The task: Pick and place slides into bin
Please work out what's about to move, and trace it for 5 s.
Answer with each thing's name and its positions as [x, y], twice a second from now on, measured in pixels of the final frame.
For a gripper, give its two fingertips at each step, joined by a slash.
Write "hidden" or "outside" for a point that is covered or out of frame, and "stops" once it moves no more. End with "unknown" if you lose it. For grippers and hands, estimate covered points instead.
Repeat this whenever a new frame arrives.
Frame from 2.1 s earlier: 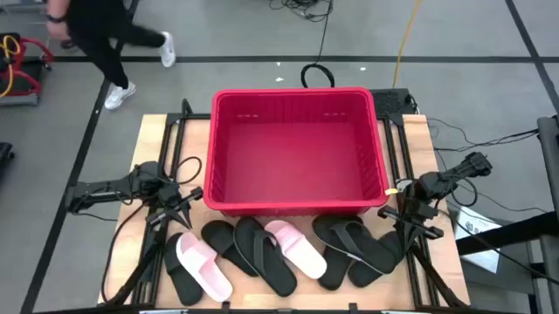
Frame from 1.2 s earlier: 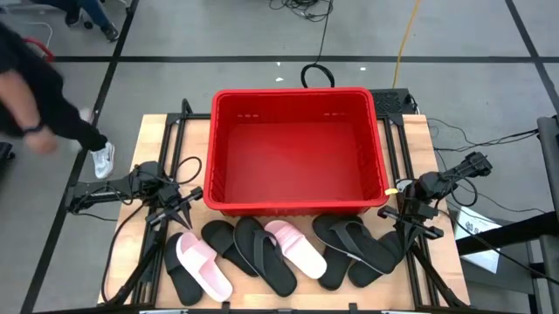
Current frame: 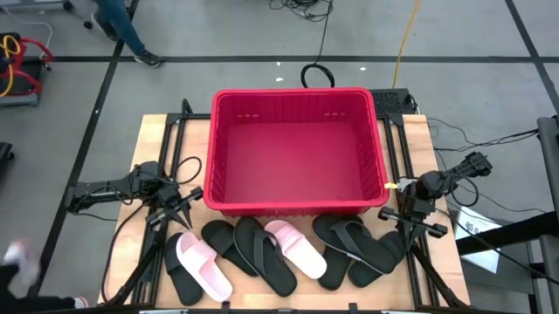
robot's left gripper: [190, 229]/[189, 230] [190, 230]/[189, 230] [190, 230]/[189, 230] [191, 230]/[189, 230] [190, 230]/[189, 230] [184, 227]/[183, 228] [151, 221]/[150, 221] [139, 216]/[137, 216] [180, 191]/[180, 191] [211, 165]/[208, 166] [261, 115]/[259, 116]
robot's right gripper: [403, 251]/[403, 251] [423, 227]/[423, 227] [415, 180]/[415, 180] [388, 129]/[388, 129] [380, 127]/[380, 127] [363, 153]/[363, 153] [363, 181]/[363, 181] [372, 211]/[372, 211] [374, 233]/[374, 233] [385, 244]/[385, 244] [387, 246]/[387, 246]

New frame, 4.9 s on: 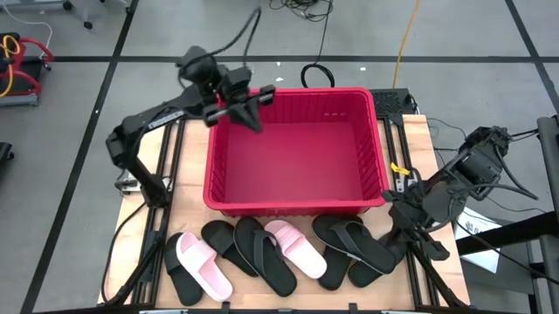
robot's left gripper: [260, 128]/[258, 128] [269, 71]/[268, 72] [262, 49]/[262, 51] [231, 91]/[232, 93] [244, 143]/[244, 145] [248, 159]/[249, 161] stops
robot's right gripper: [387, 246]/[387, 246] [385, 245]/[385, 245] [380, 239]/[380, 239] [382, 245]/[382, 245] [367, 260]/[367, 260] [363, 259]/[363, 259] [372, 268]/[372, 268] [364, 263]/[364, 263] [363, 266]/[363, 260] [361, 253]/[360, 248] [357, 255]/[357, 251]

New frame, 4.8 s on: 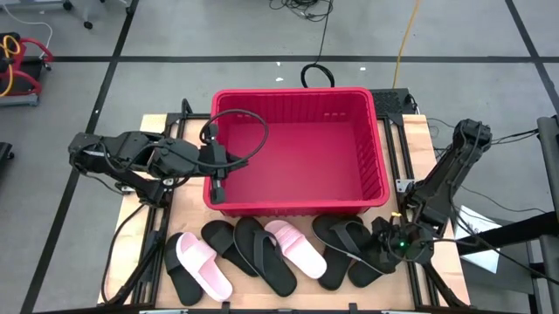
black flip-flop: [354, 243] [353, 246] [352, 245] [352, 256] [350, 257] [347, 211] [349, 143] [346, 110] [338, 134] [341, 145] [343, 151]
robot's right gripper: [358, 254]/[358, 250] [353, 253]/[352, 249] [351, 248]/[351, 248] [352, 256]/[352, 256] [361, 266]/[361, 266] [360, 219]/[360, 219] [360, 134]/[360, 134] [342, 113]/[342, 113] [333, 132]/[333, 132] [334, 141]/[334, 141] [340, 147]/[340, 147]

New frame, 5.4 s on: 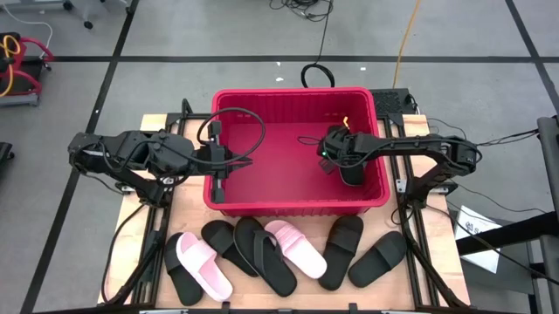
robot's left gripper: [253, 161]/[254, 163] [253, 161]/[254, 163] [253, 161]/[254, 163] [254, 161]/[254, 164] [256, 163]/[256, 165] [249, 208]/[249, 210] [241, 263]/[241, 265] [232, 276]/[232, 278] [234, 266]/[235, 277] [252, 257]/[255, 265] [255, 254]/[259, 261]
robot's right gripper: [339, 150]/[339, 150] [335, 155]/[337, 153] [330, 159]/[338, 153] [328, 151]/[332, 147] [330, 178]/[330, 177] [344, 223]/[344, 223] [358, 246]/[358, 246] [360, 250]/[360, 250] stops

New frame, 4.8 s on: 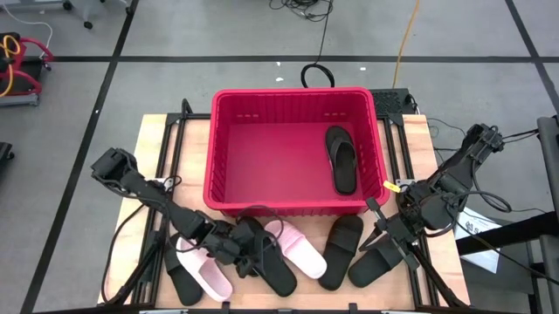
black flip-flop: [265, 256] [265, 256] [265, 256] [266, 256] [268, 257] [267, 257] [270, 260] [275, 265] [276, 263] [280, 246] [286, 220]
robot's left gripper: [256, 255]/[259, 262] [254, 255]/[257, 262] [255, 249]/[259, 256] [257, 250]/[260, 258] [263, 253]/[266, 260] [265, 256]/[265, 256] [267, 260]/[267, 260] [268, 270]/[268, 270] [268, 277]/[268, 277] [272, 250]/[272, 250] [281, 229]/[281, 229]
robot's right gripper: [360, 250]/[360, 250] [360, 250]/[360, 250] [360, 250]/[360, 250] [360, 250]/[360, 250] [360, 250]/[360, 250] [360, 250]/[360, 250] [360, 250]/[360, 250] [360, 250]/[360, 250] [360, 250]/[360, 250] [354, 239]/[354, 238] [331, 226]/[329, 218]

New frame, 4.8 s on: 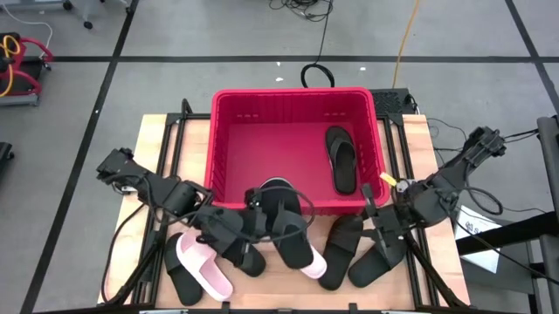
black flip-flop: [286, 222] [287, 216] [287, 219] [288, 216] [292, 217] [293, 216] [300, 203] [315, 178] [318, 149] [312, 136] [308, 131]
robot's left gripper: [279, 233]/[279, 233] [281, 229]/[281, 229] [280, 230]/[280, 230] [284, 226]/[284, 226] [284, 224]/[284, 224] [285, 221]/[284, 227] [285, 218]/[284, 229] [285, 216]/[284, 227] [285, 210]/[286, 221] [286, 206]/[287, 217] [284, 197]/[285, 208]
robot's right gripper: [343, 233]/[341, 228] [316, 224]/[314, 213] [308, 230]/[304, 219] [306, 237]/[302, 228] [302, 235]/[302, 234] [302, 234]/[302, 234] [310, 210]/[310, 210] [322, 187]/[322, 187] [317, 147]/[317, 147] [307, 141]/[307, 141] [301, 134]/[301, 134]

